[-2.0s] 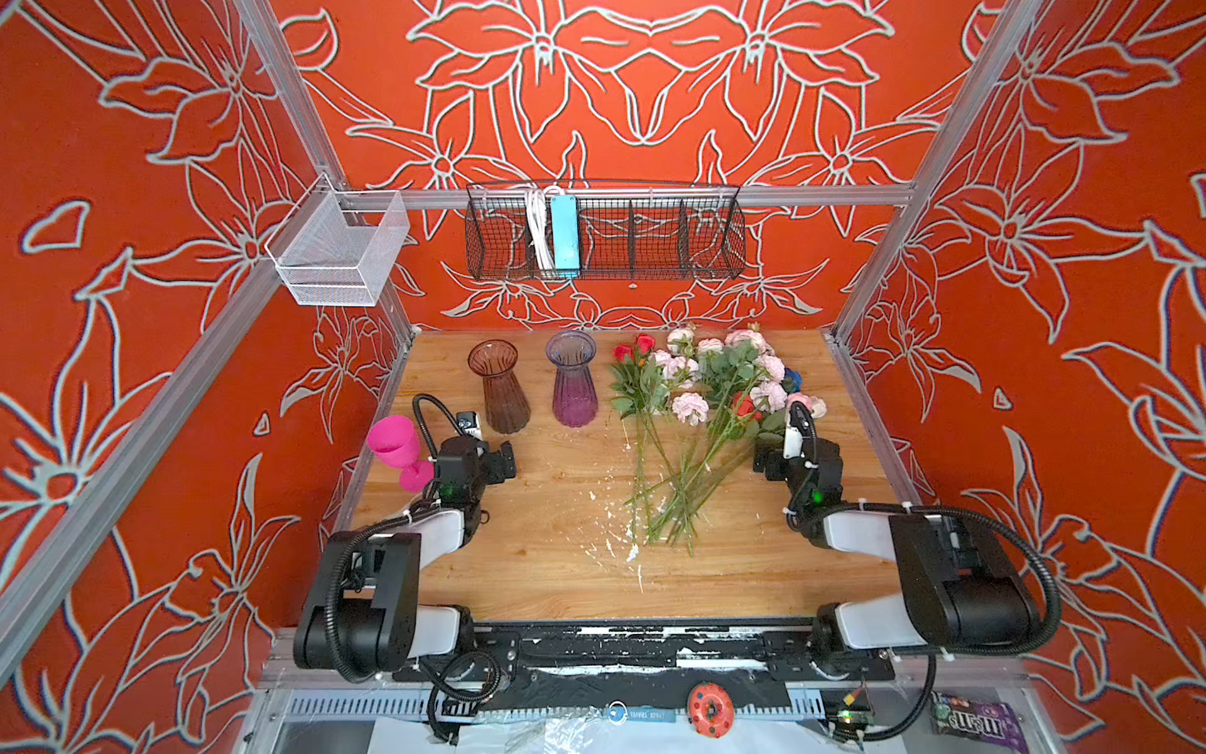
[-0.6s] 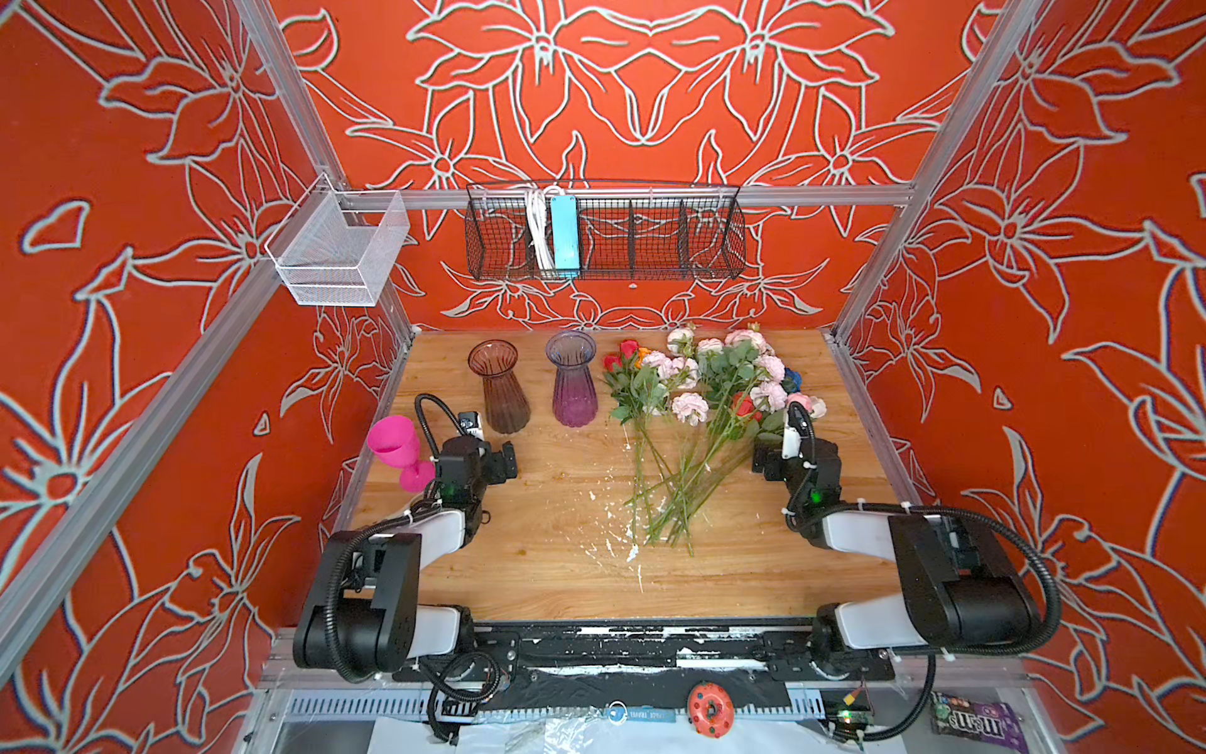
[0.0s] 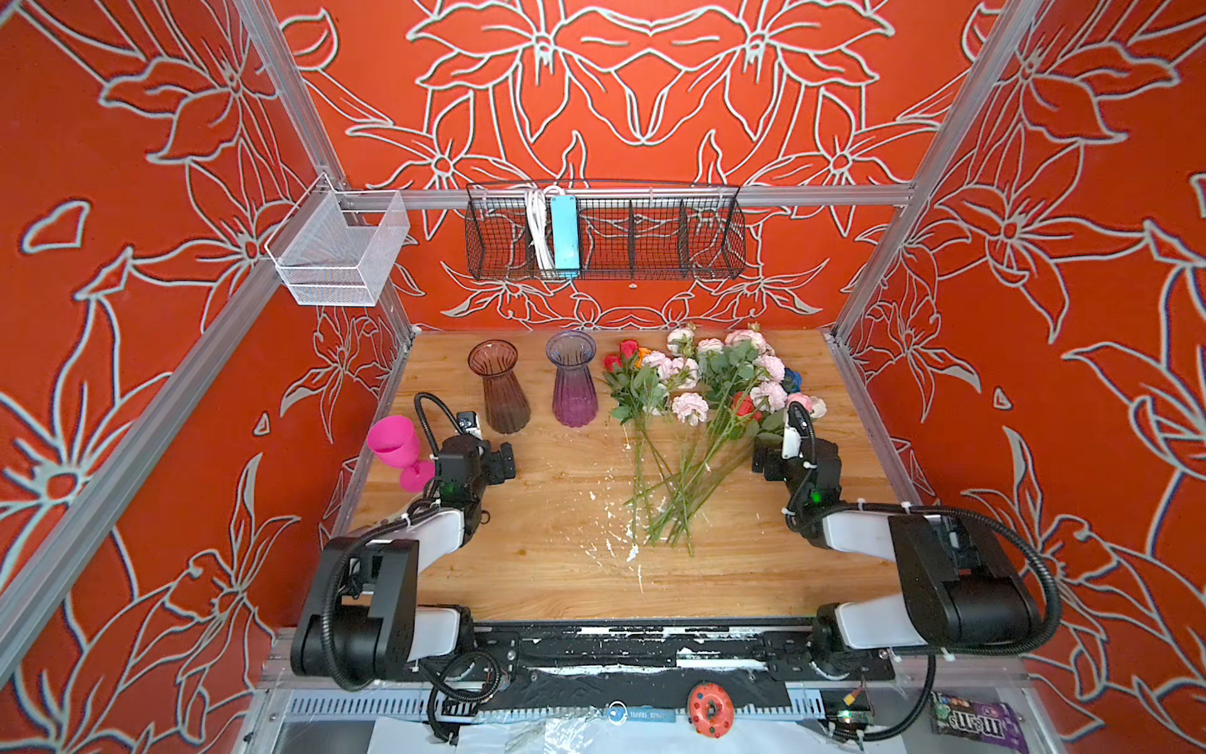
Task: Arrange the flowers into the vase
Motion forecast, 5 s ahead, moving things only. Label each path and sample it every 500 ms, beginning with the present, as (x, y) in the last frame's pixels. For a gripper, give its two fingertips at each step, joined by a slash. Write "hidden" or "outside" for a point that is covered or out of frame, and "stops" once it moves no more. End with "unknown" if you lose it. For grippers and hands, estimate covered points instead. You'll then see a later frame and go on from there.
purple glass vase: (573, 379) (573, 379) (573, 379) (573, 379) (573, 379) (573, 379) (573, 379) (573, 379) (573, 379) (579, 395) (583, 430)
left gripper: (509, 443)/(484, 443) (487, 428)/(471, 394) (480, 398)/(468, 366) (543, 380)/(526, 356) (561, 366)/(544, 344) (564, 349)/(549, 328) (565, 349)/(552, 332) (565, 351)/(552, 341) (565, 354)/(555, 351) (568, 372)/(562, 370) (571, 402)/(565, 401)
right gripper: (756, 437)/(780, 437) (779, 404)/(789, 372) (775, 416)/(785, 386) (762, 432)/(775, 408) (762, 438)/(776, 417) (771, 444)/(782, 423) (774, 448)/(786, 427) (782, 453)/(794, 432) (784, 454)/(796, 433) (782, 451)/(793, 429) (737, 446)/(749, 426)

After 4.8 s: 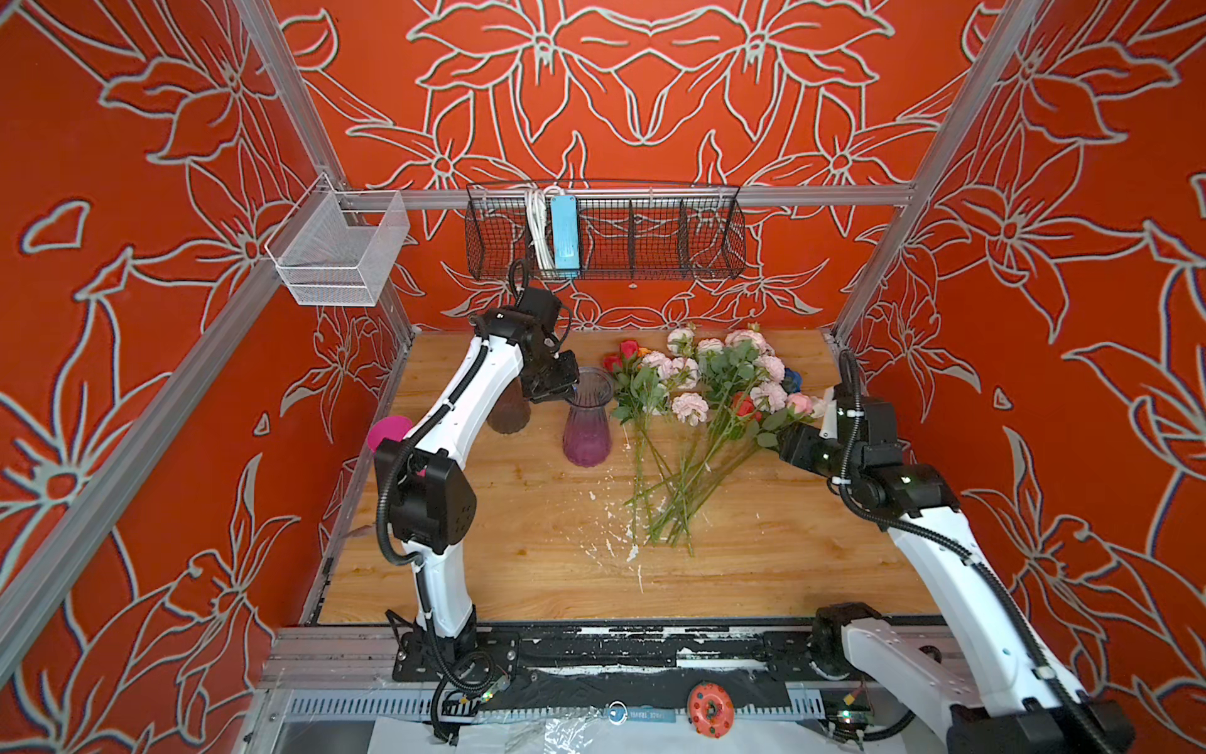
purple glass vase: (586, 417) (581, 443) stops
red rose: (644, 411) (644, 411) (644, 411) (647, 410) (657, 405) (680, 392) (686, 375) (689, 358) (683, 336) (670, 308) (570, 217)
left gripper: (575, 392)/(569, 390) (567, 412)/(561, 408) (569, 409)/(560, 395) (570, 407)/(562, 392) (574, 407)/(567, 395) (586, 405)/(579, 396) (651, 401)/(644, 393) (703, 393)/(697, 386) (703, 371)/(698, 365) (695, 344)/(691, 338) (603, 268)/(597, 262)
right gripper: (776, 445)/(788, 424) (690, 446)/(704, 428) (656, 440)/(669, 426) (647, 435)/(657, 427) (664, 434)/(669, 429) (692, 435)/(697, 430) (703, 431)/(708, 427) (712, 428)/(717, 424) (708, 428)/(721, 422) (707, 426)/(728, 419) (735, 412)/(761, 410)

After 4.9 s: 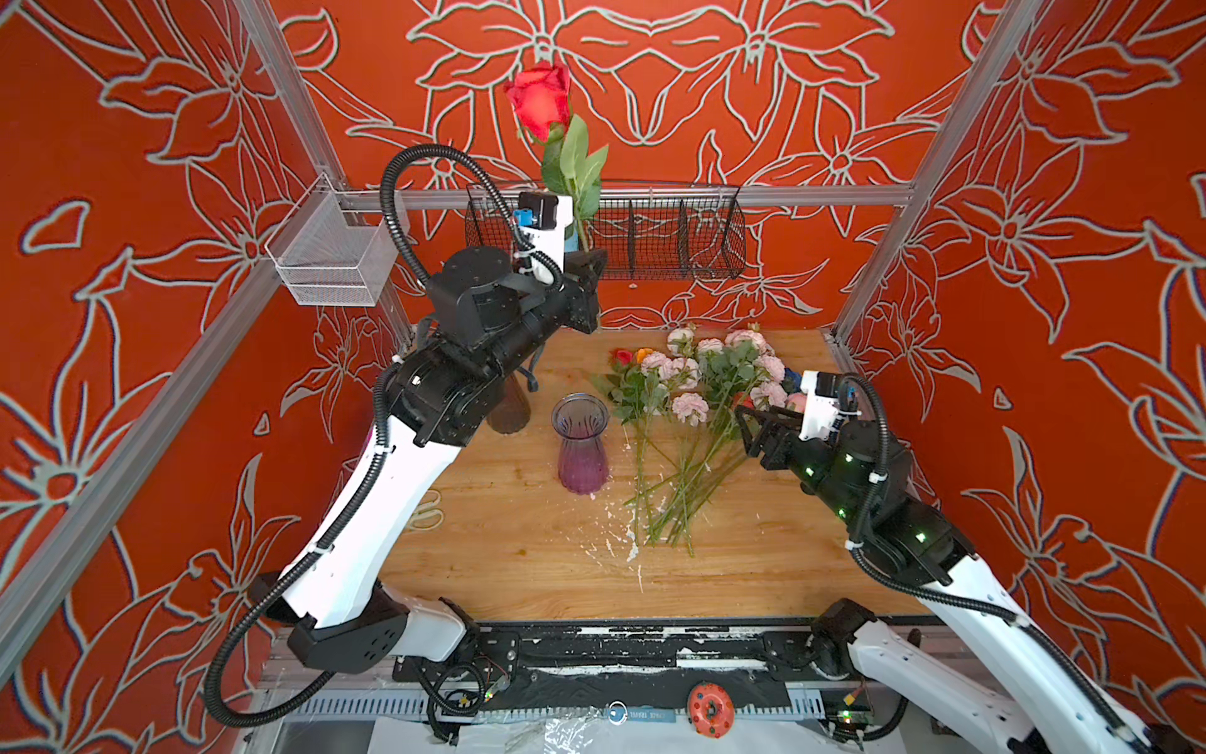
red rose: (567, 207) (582, 257) (597, 307) (609, 347) stops
red rose: (631, 413) (631, 413) (631, 413) (631, 413) (631, 413) (631, 413) (646, 411) (670, 407) (693, 403) (715, 350) (716, 345)
left gripper: (603, 260)/(597, 254) (602, 300)/(595, 294) (600, 340)/(592, 334) (594, 374)/(585, 366) (574, 385)/(568, 370) (574, 384)/(568, 367) (584, 382)/(578, 366) (596, 383)/(591, 371) (609, 385)/(603, 375) (628, 360)/(617, 352) (694, 395)/(685, 388)
right gripper: (735, 409)/(761, 407) (734, 422)/(761, 421) (734, 435)/(760, 434) (729, 445)/(754, 444) (683, 444)/(700, 434) (653, 444)/(664, 432) (662, 452)/(671, 444) (683, 465)/(690, 459) (703, 477)/(709, 473) (705, 431)/(710, 427) (698, 437)/(703, 435)

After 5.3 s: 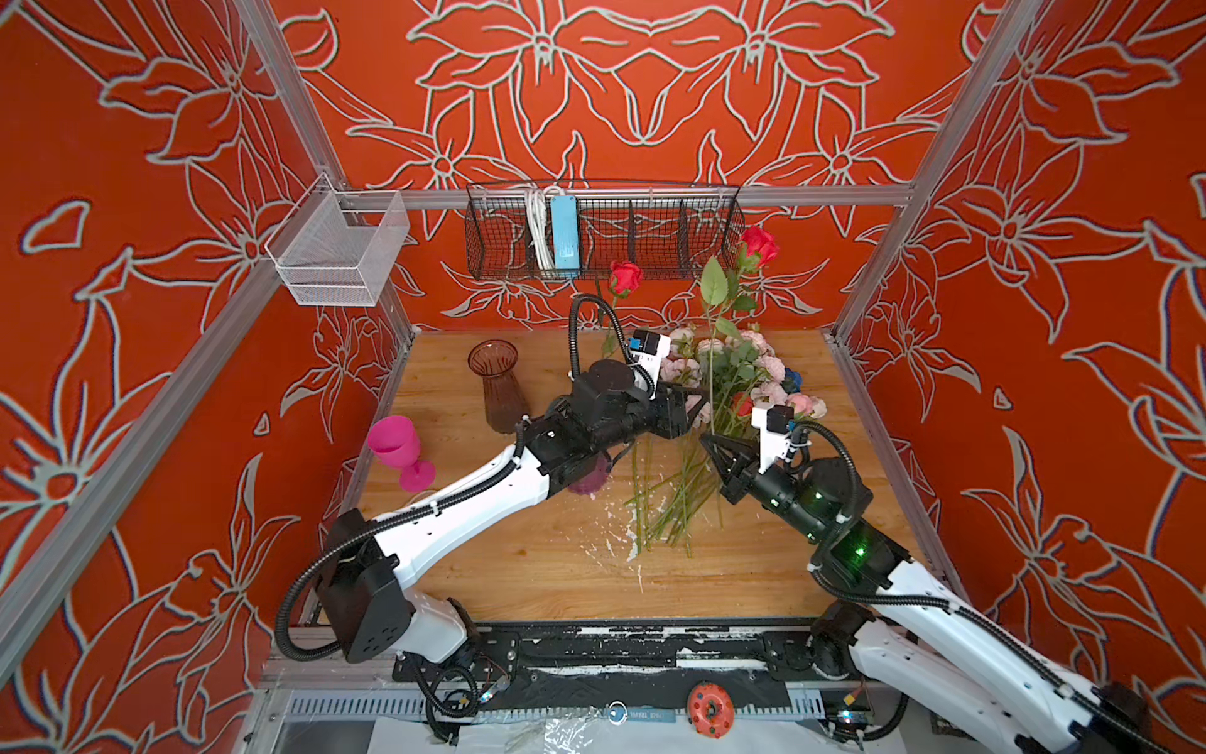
red rose: (726, 341) (741, 340) (739, 336) (731, 340) (728, 336) (674, 294) (542, 229) (568, 280) (579, 326) (565, 345) (563, 345)
left gripper: (710, 398)/(703, 388) (715, 395)/(707, 385) (719, 403)/(712, 394) (725, 393)/(719, 386) (719, 382)/(715, 378) (670, 351)/(666, 347) (557, 303)/(551, 300) (573, 333)/(567, 331) (586, 365)/(576, 362) (586, 368)/(562, 364) (577, 352)/(537, 348)
right gripper: (701, 439)/(707, 435) (701, 439)/(707, 435) (709, 438)/(715, 436) (702, 443)/(708, 440) (700, 443)/(713, 439) (719, 437)/(744, 430) (731, 435)/(759, 430) (730, 436)/(758, 431) (725, 440)/(753, 434) (717, 442)/(744, 438) (703, 442)/(727, 442)

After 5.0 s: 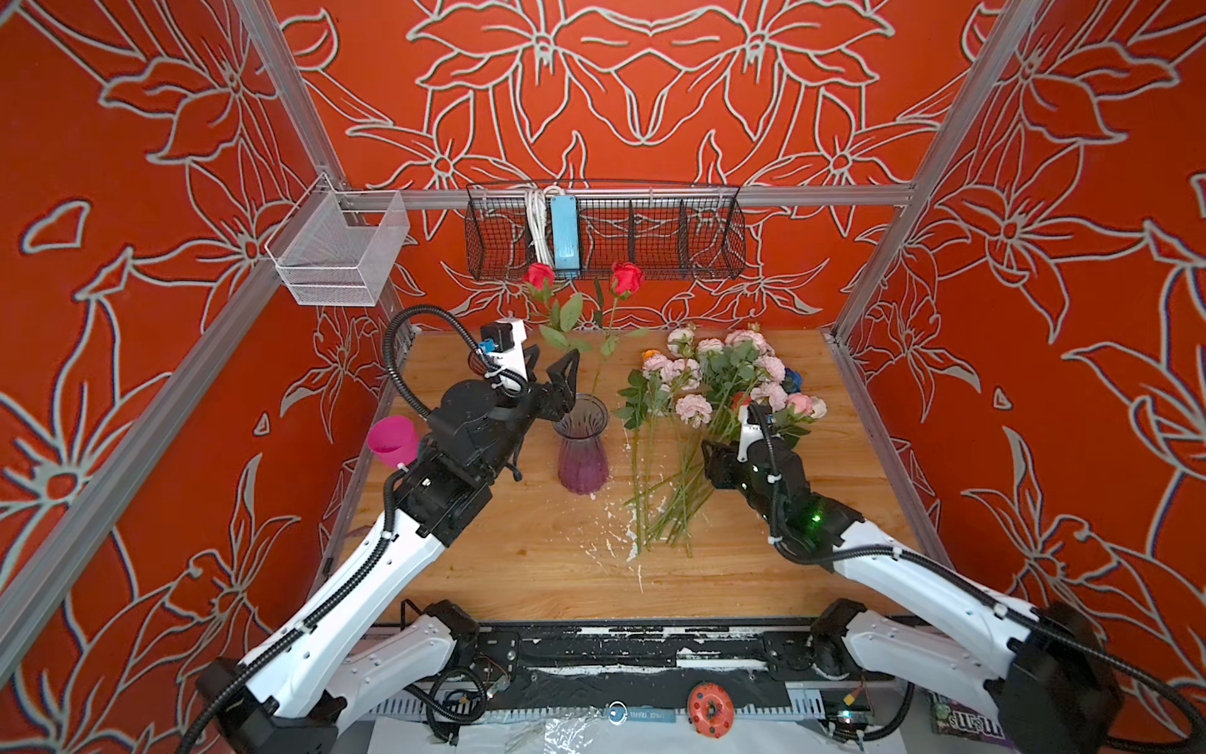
pink flower stem with yellow bud: (729, 398) (729, 398) (729, 398) (729, 398) (729, 398) (729, 398) (729, 398) (735, 367) (738, 315) (715, 223) (649, 159)
left gripper: (577, 351)/(537, 347) (583, 367)/(538, 365) (572, 376)/(544, 371) (556, 375)/(545, 367) (554, 375)/(543, 367) (550, 372)/(539, 366) (539, 369)/(527, 363) (536, 368)/(525, 362) (533, 366)/(521, 360) (513, 362)/(499, 352) (505, 360)/(492, 352)
right gripper: (703, 443)/(727, 443) (702, 429)/(722, 421) (709, 424)/(727, 412) (713, 420)/(730, 407) (710, 417)/(727, 406) (716, 416)/(729, 407) (717, 413)/(724, 409) (717, 388)/(723, 384) (713, 354)/(719, 350) (680, 314)/(686, 310) (619, 261)/(625, 257)

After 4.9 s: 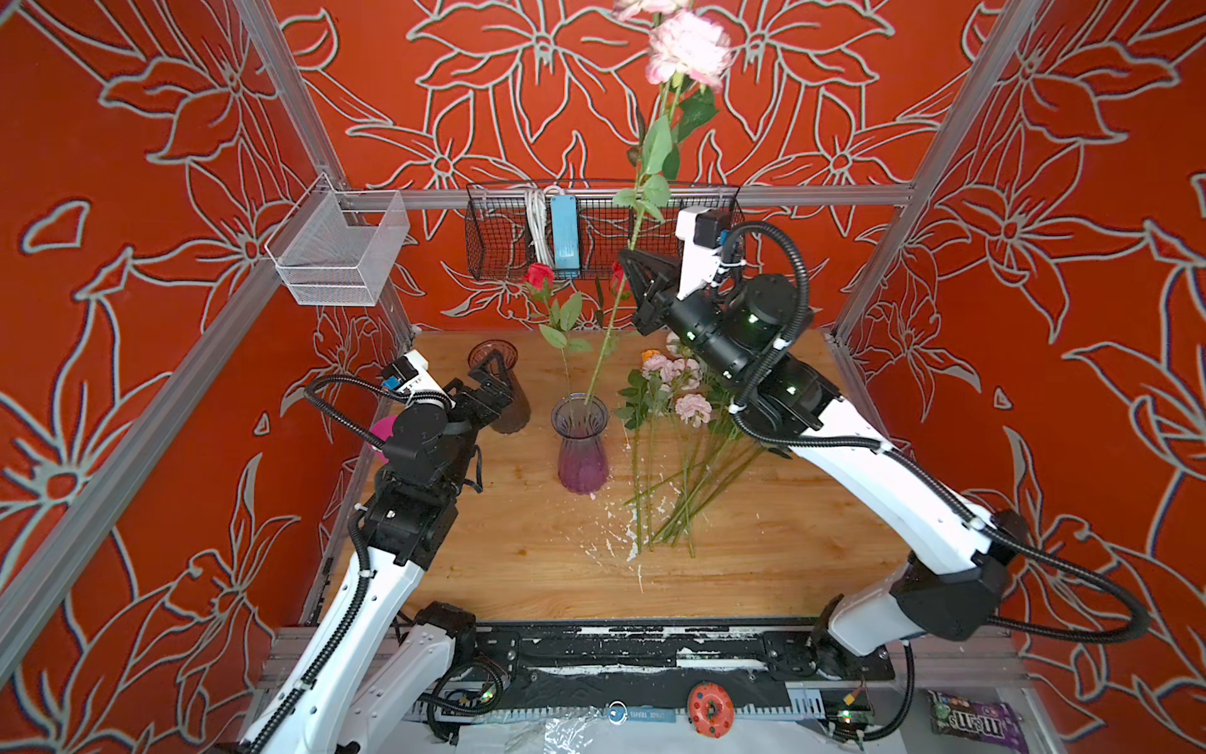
pink flower stem with yellow bud: (654, 151) (619, 214) (583, 276) (565, 302) stops
left gripper: (505, 360)/(492, 352) (504, 360)/(491, 352) (503, 360)/(490, 352) (504, 360)/(491, 352) (534, 366)/(524, 357) (608, 395)/(598, 385) (659, 431)/(649, 421) (649, 425)/(640, 417) (623, 416)/(614, 409) (618, 413)/(609, 406) (614, 411)/(604, 405)
right gripper: (622, 254)/(627, 251) (603, 301)/(609, 297) (584, 347)/(590, 343) (582, 365)/(596, 360) (638, 381)/(657, 377) (695, 415)/(713, 407) (688, 442)/(703, 428) (666, 427)/(681, 414) (648, 425)/(663, 412) (649, 426)/(656, 419) (662, 415)/(668, 410)

